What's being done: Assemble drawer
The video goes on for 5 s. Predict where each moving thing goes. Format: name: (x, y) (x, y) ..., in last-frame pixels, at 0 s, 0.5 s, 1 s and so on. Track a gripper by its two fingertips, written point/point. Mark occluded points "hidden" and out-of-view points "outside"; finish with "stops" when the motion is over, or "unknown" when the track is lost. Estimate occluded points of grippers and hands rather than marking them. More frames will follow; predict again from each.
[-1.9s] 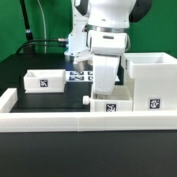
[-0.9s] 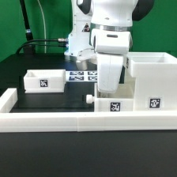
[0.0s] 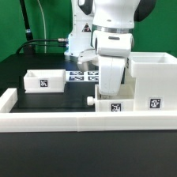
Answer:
white drawer with knob: (116, 102) (115, 103) (115, 103) (115, 103) (115, 103) (115, 103) (122, 103) (134, 103) (145, 103) stops
gripper: (104, 98)/(104, 98) (103, 100)/(103, 95) (102, 90)/(102, 81) (81, 83)/(82, 74) (69, 96)/(69, 85) (74, 99)/(75, 88) (89, 102)/(91, 91) (102, 102)/(104, 90) (112, 102)/(113, 90) (101, 99)/(105, 87) (77, 83)/(84, 73)

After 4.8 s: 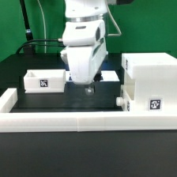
gripper: (87, 90)/(93, 79) (63, 73)/(72, 64) (56, 72)/(70, 64) (46, 67)/(69, 62) (47, 66)/(72, 63) (59, 77)/(83, 75) (58, 78)/(83, 75) (59, 70)/(83, 68) (50, 69)/(73, 68) (51, 79)/(73, 77) (51, 82)/(73, 80)

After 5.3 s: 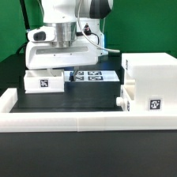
white drawer with knob: (44, 81) (47, 82) (47, 82) (54, 71) (58, 72) (65, 73) (72, 74) (79, 76) (85, 78) (92, 79) (99, 79)
gripper: (56, 82)/(69, 81) (62, 81)/(63, 81) (62, 81)/(64, 81) (69, 70)/(70, 70) (70, 69)/(71, 69) (70, 70)/(71, 70) (70, 72)/(71, 71) (75, 72)/(75, 71) (81, 74)/(81, 74) (84, 75)/(84, 75) (87, 76)/(87, 75)

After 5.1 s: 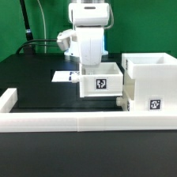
white drawer with knob: (100, 80) (107, 83) (106, 83) (107, 82) (107, 83) (107, 84) (109, 84) (111, 84) stops
gripper: (89, 77)/(89, 76) (94, 79)/(94, 79) (94, 79)/(94, 79) (95, 78)/(95, 78) (95, 79)/(95, 78) (95, 80)/(95, 80) (95, 80)/(95, 80) (99, 80)/(99, 80) (99, 81)/(99, 80) (99, 81)/(98, 80) (97, 81)/(97, 80)

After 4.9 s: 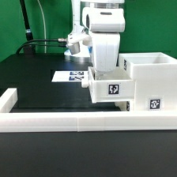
white drawer with knob: (111, 84) (111, 84) (108, 84) (110, 84) (110, 84) (110, 84) (110, 85) (110, 85) (109, 85) (108, 85) (107, 85)
gripper: (97, 81)/(97, 80) (98, 81)/(98, 80) (94, 80)/(94, 80) (97, 81)/(97, 80) (96, 81)/(96, 80) (96, 81)/(96, 80) (96, 81)/(95, 81) (95, 81)/(95, 81) (94, 82)/(94, 81) (90, 82)/(90, 82) (91, 82)/(91, 82)

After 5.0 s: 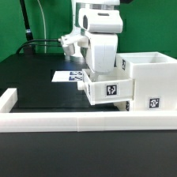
white drawer with knob: (107, 85) (110, 85) (114, 85) (112, 85) (112, 85) (112, 85) (112, 85) (112, 85) (113, 85) (116, 85) (121, 85)
white drawer housing: (148, 84) (148, 84) (147, 84) (145, 84) (145, 84) (145, 84) (145, 84) (145, 84) (146, 84) (148, 84) (151, 85)
gripper: (91, 82)/(91, 82) (94, 82)/(94, 82) (98, 82)/(98, 82) (96, 82)/(96, 82) (101, 76)/(96, 70) (84, 65)/(78, 58) (77, 72)/(71, 64) (65, 81)/(62, 70) (78, 85)/(74, 73) (93, 86)/(91, 73) (93, 86)/(95, 73)

